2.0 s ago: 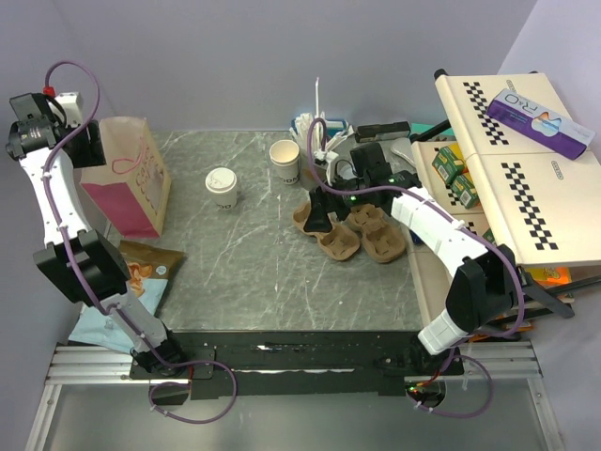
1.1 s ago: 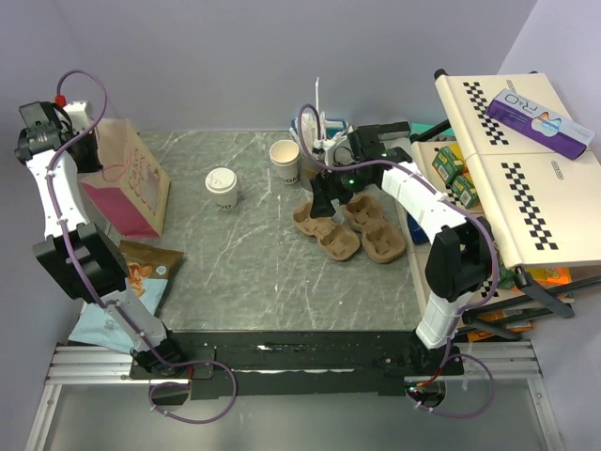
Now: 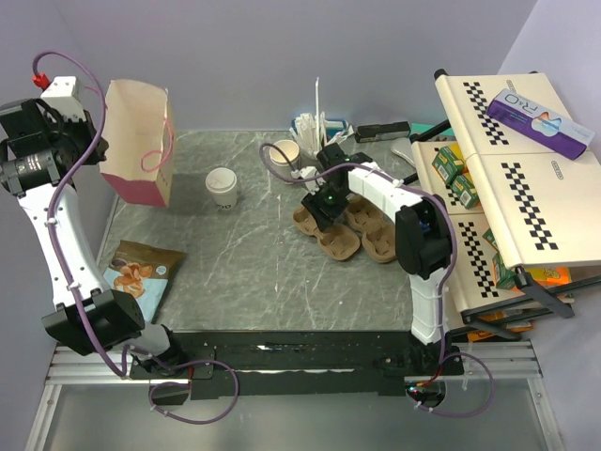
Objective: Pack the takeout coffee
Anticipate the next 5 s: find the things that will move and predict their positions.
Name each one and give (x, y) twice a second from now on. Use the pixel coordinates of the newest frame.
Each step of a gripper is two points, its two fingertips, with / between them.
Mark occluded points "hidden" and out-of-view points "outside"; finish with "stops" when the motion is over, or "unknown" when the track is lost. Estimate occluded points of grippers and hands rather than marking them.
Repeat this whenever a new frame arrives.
paper bag with pink handles: (138, 144) (145, 141) (152, 140) (223, 173) (252, 237) (254, 235) (255, 231) (254, 237) (255, 240) stops
brown pulp cup carrier: (326, 232) (326, 233) (328, 236) (340, 217) (330, 200) (287, 205) (259, 227) (252, 238) (251, 241) (253, 243) (256, 244)
robot's left gripper: (107, 143)/(107, 143) (109, 140)/(109, 140) (119, 139)/(119, 139) (189, 153)/(189, 153) (226, 205)/(226, 205) (229, 202)/(229, 202) (237, 203)/(237, 203) (239, 207)/(239, 207) (239, 211)/(239, 211) (239, 216)/(239, 216) (239, 219)/(239, 219)
robot's right gripper: (321, 231)/(330, 220) (321, 236)/(328, 227) (324, 237)/(329, 231) (338, 221)/(343, 213) (332, 207)/(335, 197) (301, 212)/(301, 199) (270, 228)/(267, 215) (264, 236)/(260, 224) (260, 237)/(256, 226) (265, 244)/(261, 233) (271, 242)/(268, 231)

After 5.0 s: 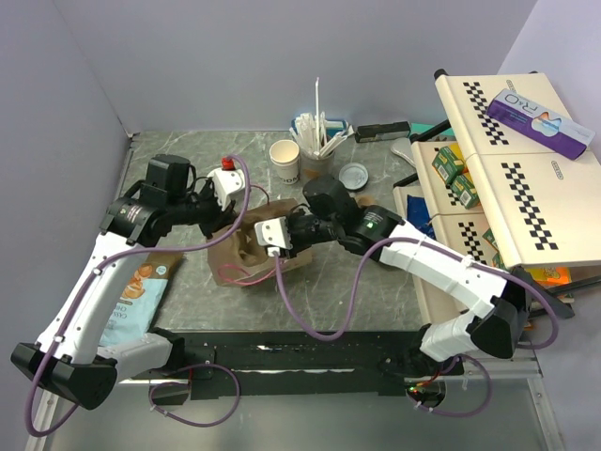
paper bag with pink handles: (257, 242) (267, 248) (269, 250) (272, 247) (281, 253) (289, 260) (288, 256) (286, 254) (283, 250) (276, 231) (272, 195)
brown pulp cup carrier: (255, 244) (266, 251) (269, 254) (273, 252) (283, 257) (291, 263) hidden hidden hidden hidden hidden
robot's left gripper: (239, 219)/(239, 219) (247, 223)/(247, 223) (254, 222)/(254, 222) (255, 221)/(255, 221) (255, 229)/(255, 229) (253, 226)/(260, 242) (242, 206)/(259, 232) (248, 193)/(264, 214) (262, 209)/(267, 217) (263, 195)/(263, 195) (255, 156)/(255, 156)
robot's right gripper: (270, 241)/(267, 231) (274, 244)/(270, 234) (282, 245)/(278, 236) (283, 243)/(283, 243) (284, 250)/(284, 250) (284, 254)/(284, 254) (298, 231)/(297, 223) (315, 248)/(308, 220) (308, 250)/(305, 241) (295, 227)/(295, 227) (289, 191)/(289, 191)

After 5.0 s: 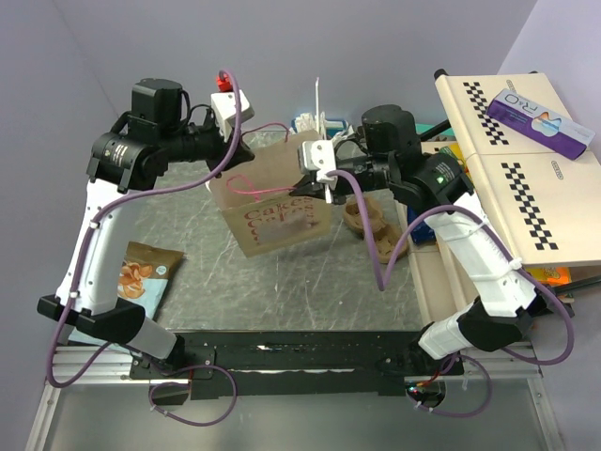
paper bag with pink handles: (272, 195) (273, 209) (276, 226) (292, 252) (292, 252) (290, 251) (289, 251) (290, 250) (291, 247) (293, 244) (290, 235)
robot's left gripper: (255, 156)/(255, 156) (254, 161)/(254, 161) (249, 172)/(260, 191) (243, 152)/(263, 181) (249, 192)/(264, 219) (275, 189)/(284, 215) (281, 200)/(284, 216) (284, 203)/(284, 203) (276, 199)/(276, 199) (284, 219)/(284, 219) (278, 185)/(287, 218)
robot's right gripper: (289, 191)/(289, 191) (288, 194)/(288, 194) (290, 218)/(289, 212) (296, 217)/(296, 181) (306, 231)/(304, 198) (312, 258)/(302, 229) (315, 262)/(306, 235) (315, 224)/(315, 191) (333, 191)/(349, 162) (333, 199)/(349, 172) (327, 191)/(342, 165)

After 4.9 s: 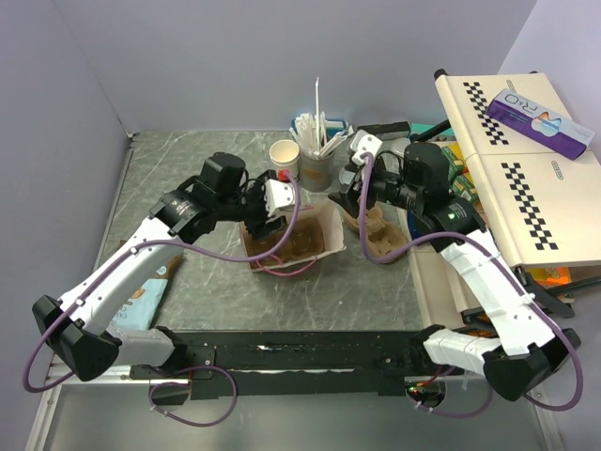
paper bag with pink handles: (292, 239) (285, 227) (282, 221) stops
white lidded coffee cup: hidden (222, 188) (222, 188) (222, 188) (222, 188) (222, 188) (222, 188) (221, 189) (221, 196) (219, 204) (212, 190)
robot's left gripper: (279, 199)/(285, 227) (230, 130)/(257, 161) (196, 128)/(220, 147) (211, 153)/(230, 171) (212, 159)/(231, 178) (213, 169)/(232, 186) (214, 171)/(233, 188) (215, 173)/(231, 188) (215, 178)/(231, 191) (211, 187)/(228, 200) (199, 172)/(220, 186)
robot's right gripper: (329, 194)/(345, 167) (320, 185)/(334, 161) (322, 186)/(335, 161) (324, 195)/(337, 171) (324, 194)/(337, 170) (324, 195)/(337, 170) (324, 195)/(337, 170) (324, 195)/(337, 171) (314, 182)/(325, 156) (300, 180)/(303, 153) (288, 184)/(288, 163)

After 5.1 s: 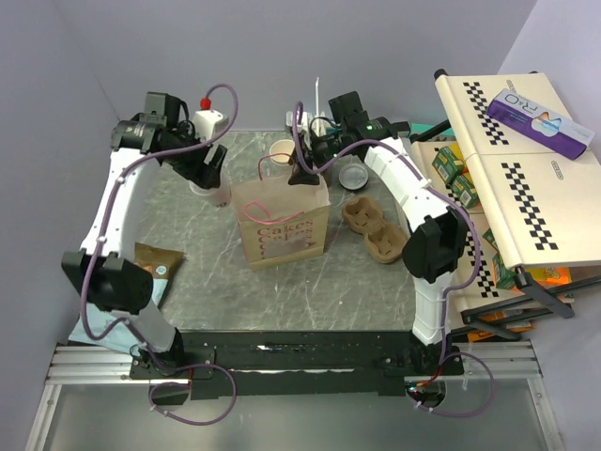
paper bag with pink handles: (281, 220) (282, 223) (277, 225) (272, 233) (272, 215) (272, 218) (269, 233) (266, 237) (265, 239) stops
brown pulp cup carrier: hidden hidden (283, 236) (277, 240) (273, 226) (273, 228) (271, 235) (268, 239) stops
white lidded coffee cup: (211, 188) (211, 160) (219, 154) (237, 191) (251, 199) (253, 216) (250, 220) (254, 232) (258, 234) (260, 238) (263, 243)
robot's left gripper: (198, 169)/(219, 184) (188, 146)/(213, 164) (192, 140)/(216, 168) (216, 175)/(231, 208) (231, 178)/(243, 211) (233, 196)/(244, 229) (230, 204)/(238, 240) (240, 220)/(243, 255) (253, 225)/(251, 258) (258, 229)/(254, 260) (261, 232)/(256, 262)
robot's right gripper: (288, 183)/(288, 164) (286, 185)/(286, 185) (287, 187)/(287, 187) (291, 193)/(291, 193) (283, 173)/(283, 173) (277, 192)/(277, 192) (272, 207)/(272, 207) (270, 213)/(270, 213) (270, 215)/(270, 215) stops

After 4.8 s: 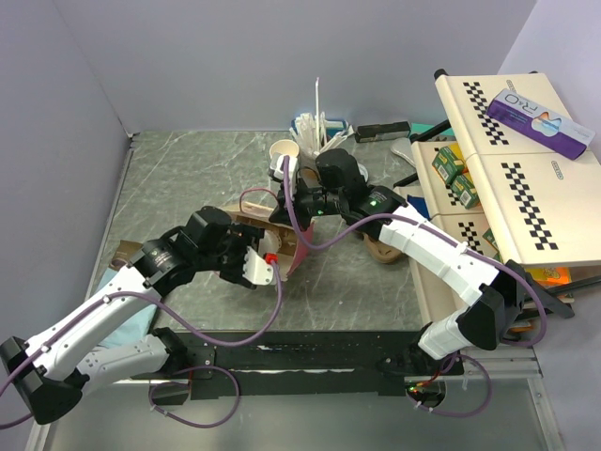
white lidded coffee cup: (260, 241) (266, 244) (271, 246) (273, 244) hidden hidden hidden hidden hidden hidden hidden
robot's left gripper: (257, 233)/(253, 264) (264, 232)/(258, 262) (269, 234)/(263, 264) (273, 225)/(272, 255) (269, 221)/(271, 250) (275, 228)/(276, 257) (276, 228)/(276, 256) (274, 228)/(275, 257) (271, 230)/(272, 258) (269, 226)/(270, 255) (272, 223)/(274, 251)
robot's right gripper: (269, 218)/(269, 218) (269, 218)/(269, 218) (268, 208)/(268, 208) (268, 203)/(268, 203) (267, 203)/(267, 203) (265, 206)/(265, 206) (263, 209)/(263, 209) stops

